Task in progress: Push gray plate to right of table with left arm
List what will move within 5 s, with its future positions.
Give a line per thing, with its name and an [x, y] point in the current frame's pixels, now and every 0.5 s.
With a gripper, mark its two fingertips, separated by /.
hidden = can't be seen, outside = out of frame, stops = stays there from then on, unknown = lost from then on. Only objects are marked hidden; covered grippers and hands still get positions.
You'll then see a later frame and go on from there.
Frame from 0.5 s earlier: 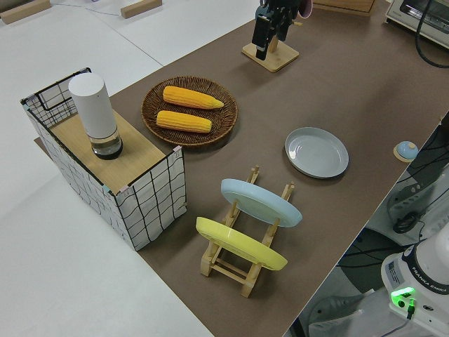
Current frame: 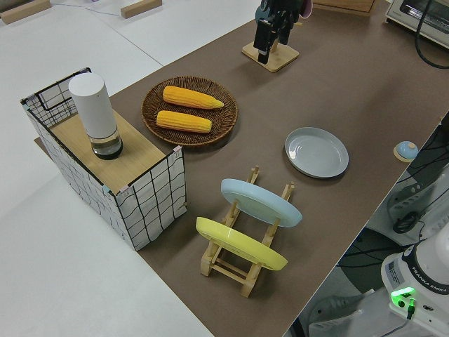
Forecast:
gray plate: [316, 152] [316, 152] [316, 152] [316, 152] [316, 152] [316, 152] [313, 151] [310, 150] [309, 142] [310, 126] [321, 110]
black robot gripper: [262, 62]/[283, 44] [271, 94]/[289, 75] [279, 125]/[296, 107] [285, 151]/[300, 132] [286, 164]/[301, 146] [287, 174]/[301, 157] [289, 172]/[298, 160] [291, 170]/[296, 163] [294, 161]/[298, 157] [299, 147]/[303, 142] [314, 130]/[317, 126]

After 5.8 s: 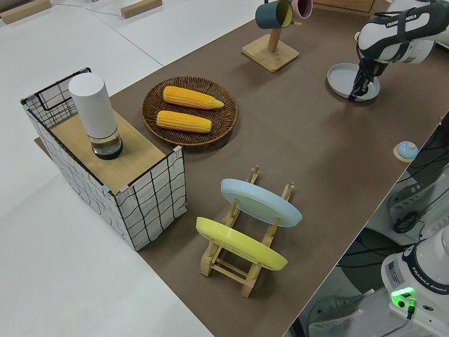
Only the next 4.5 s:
gray plate: [354, 81] [358, 78] [363, 74] [366, 72] stops
black robot gripper: [351, 100]/[354, 96] [357, 97]/[359, 93] [362, 94]/[364, 89] [363, 90]/[367, 84] [357, 84]/[364, 74] [351, 78]/[361, 65] [325, 61]/[336, 47] [308, 50]/[322, 36] [299, 44]/[317, 28] [290, 37]/[312, 21]

